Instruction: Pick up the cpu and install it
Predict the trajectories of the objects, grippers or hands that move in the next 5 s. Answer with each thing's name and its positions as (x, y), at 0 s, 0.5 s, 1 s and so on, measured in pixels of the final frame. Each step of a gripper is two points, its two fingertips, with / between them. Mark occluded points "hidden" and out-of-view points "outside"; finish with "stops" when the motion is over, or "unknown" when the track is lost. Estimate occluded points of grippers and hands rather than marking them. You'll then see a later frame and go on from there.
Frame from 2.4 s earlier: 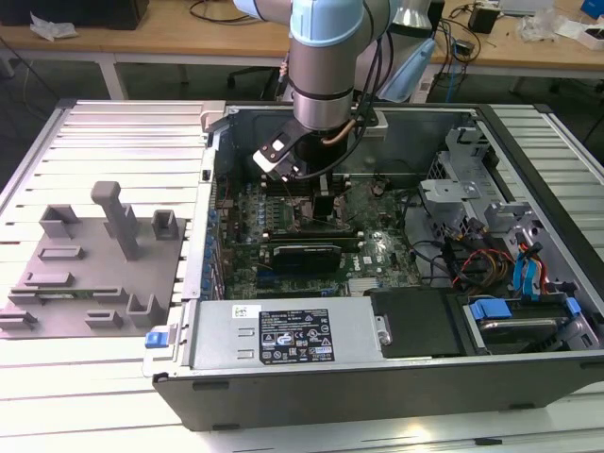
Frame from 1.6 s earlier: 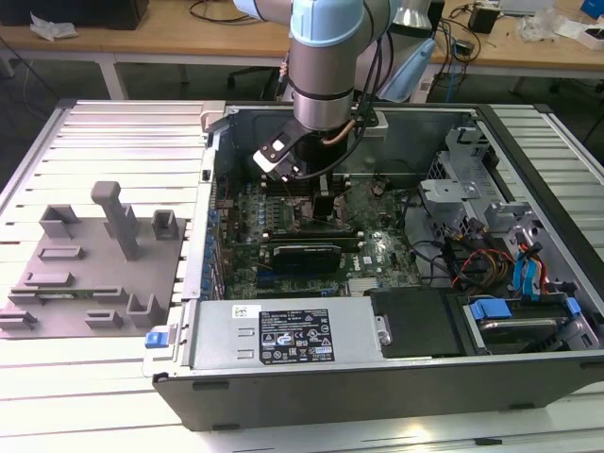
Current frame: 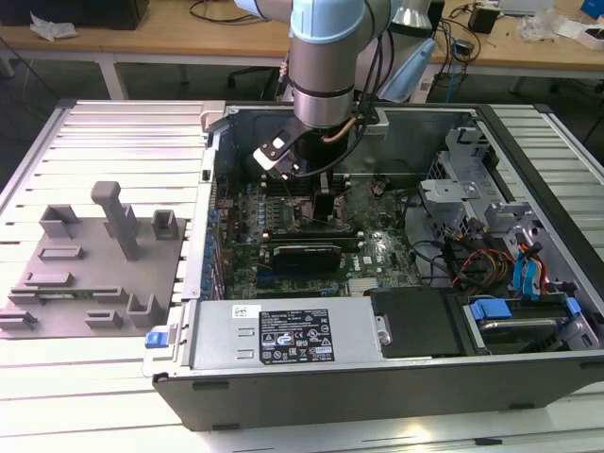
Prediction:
gripper: (320, 223)/(317, 201) (320, 219)/(317, 197) (320, 217)/(317, 200) (319, 211)/(318, 207) (319, 209)/(319, 209) (319, 210)/(319, 210) (318, 212)/(318, 211) (318, 211)/(318, 211) (318, 211)/(318, 211) (319, 206)/(319, 206) (319, 199)/(319, 199)

